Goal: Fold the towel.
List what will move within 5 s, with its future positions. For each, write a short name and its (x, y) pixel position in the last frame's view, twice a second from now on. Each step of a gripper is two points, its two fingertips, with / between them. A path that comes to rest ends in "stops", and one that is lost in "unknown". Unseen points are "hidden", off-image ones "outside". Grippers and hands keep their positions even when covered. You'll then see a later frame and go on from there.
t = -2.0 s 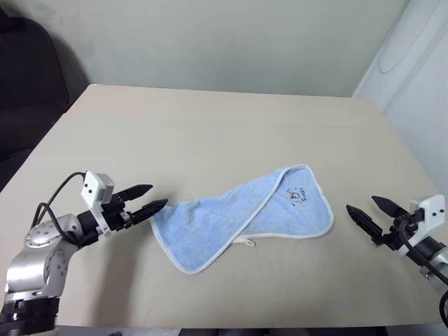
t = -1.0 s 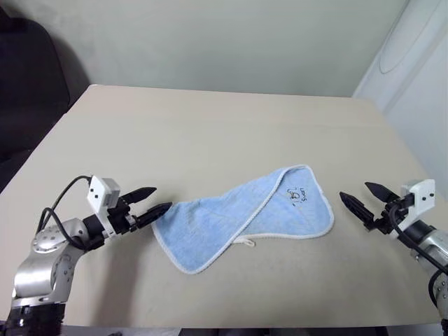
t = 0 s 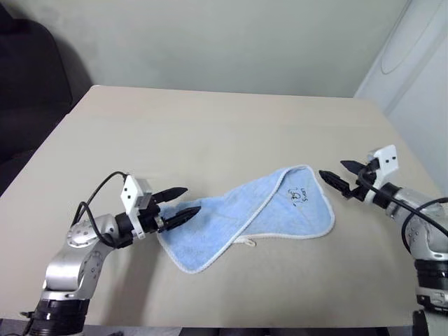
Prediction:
light blue towel: (243, 215) (243, 215) (243, 215) (243, 215) (242, 217) (244, 214) (249, 212) (245, 211) (243, 210) (244, 209) (253, 189)
left gripper: (188, 189)/(201, 207) (193, 213)/(198, 240) (187, 241)/(176, 272) (199, 253)/(186, 283) (193, 271)/(190, 279) (197, 260)/(196, 264) (196, 219)/(195, 223) (187, 181)/(186, 183) (184, 174)/(183, 176) (183, 172)/(182, 174) (174, 149)/(173, 152)
right gripper: (319, 171)/(340, 161) (298, 168)/(317, 158) (294, 178)/(314, 168) (302, 181)/(323, 173) (303, 184)/(325, 177) (303, 184)/(325, 177) (301, 173)/(323, 165) (295, 171)/(315, 162) (292, 171)/(309, 165) (304, 171)/(312, 167) (329, 154)/(330, 153)

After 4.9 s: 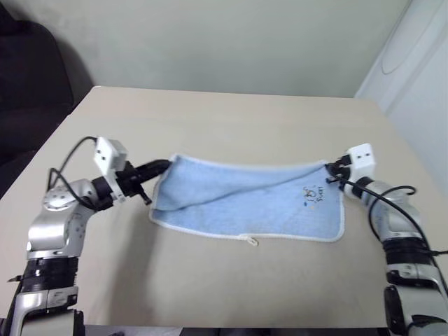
light blue towel: (251, 200) (264, 148) (269, 157) (261, 197) (270, 179) (270, 127) (259, 186) (258, 201) (257, 198) stops
left gripper: (171, 162)/(170, 165) (185, 99)/(185, 102) (166, 133)/(166, 135) (161, 181)/(160, 183) (162, 149)/(161, 151) (153, 93)/(153, 96) (147, 164)/(146, 166) (155, 178)/(154, 181) (166, 169)/(165, 172) (171, 166)/(173, 169) (169, 170)/(176, 176)
right gripper: (325, 166)/(326, 165) (344, 107)/(345, 106) (365, 145)/(366, 143) (348, 214)/(351, 211) (362, 170)/(363, 168) (381, 110)/(382, 108) (355, 194)/(358, 191) (343, 203)/(346, 200) (336, 192)/(339, 189) (331, 187)/(334, 184) (328, 190)/(334, 186)

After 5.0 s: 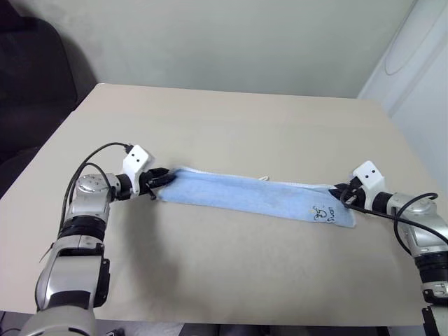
light blue towel: (256, 197) (256, 197) (257, 197) (258, 198) (254, 198) (252, 198) (274, 200) (284, 201) (277, 201) (273, 202) (272, 202)
left gripper: (169, 170)/(176, 176) (143, 156)/(162, 165) (153, 155)/(173, 167) (172, 158)/(191, 172) (183, 161)/(202, 176) (183, 160)/(202, 174) (183, 160)/(202, 174) (187, 161)/(206, 176) (188, 163)/(208, 178) (187, 165)/(206, 179) (190, 167)/(209, 181)
right gripper: (328, 190)/(334, 186) (338, 178)/(360, 169) (339, 190)/(358, 190) (338, 208)/(351, 219) (333, 209)/(339, 230) (330, 202)/(337, 225) (360, 212)/(363, 219) (350, 188)/(352, 191) (306, 200)/(308, 200) (287, 206)/(298, 199) (313, 189)/(318, 187)

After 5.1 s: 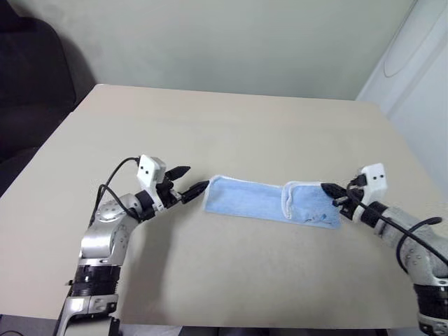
light blue towel: (272, 202) (270, 202) (271, 202) (272, 202) (274, 202) (276, 201) (296, 196) (311, 196) (312, 204) (309, 202) (316, 203)
left gripper: (190, 167)/(209, 181) (188, 181)/(207, 189) (194, 197)/(208, 196) (213, 202)/(219, 197) (214, 201)/(218, 196) (214, 198)/(215, 196) (266, 171)/(267, 171) (340, 195)/(341, 195) (339, 204)/(346, 209) (281, 164)/(293, 173) (303, 190)/(304, 191)
right gripper: (321, 184)/(323, 184) (310, 191)/(312, 191) (314, 171)/(316, 170) (313, 159)/(315, 159) (313, 159)/(315, 158) (314, 159)/(316, 158) (328, 151)/(330, 150) (372, 152)/(374, 151) (384, 158)/(386, 157) (346, 172)/(348, 171) (318, 188)/(321, 187)

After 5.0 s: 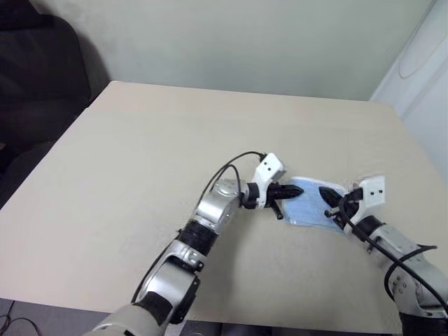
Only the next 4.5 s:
light blue towel: (316, 203) (312, 203) (311, 204) (311, 204) (311, 204) (310, 204) (343, 187) (372, 196) (402, 204) (414, 209)
left gripper: (303, 190)/(304, 191) (299, 184)/(300, 186) (273, 166)/(273, 168) (241, 173)/(241, 175) (217, 178)/(218, 180) (217, 180)/(218, 181) (225, 181)/(225, 183) (228, 182)/(228, 184) stops
right gripper: (318, 188)/(321, 187) (317, 200)/(319, 199) (323, 198)/(326, 200) (322, 201)/(326, 207) (318, 204)/(324, 211) (322, 207)/(324, 211) (357, 186)/(359, 190) (387, 193)/(389, 199) (417, 201)/(420, 208) (442, 209)/(445, 221)

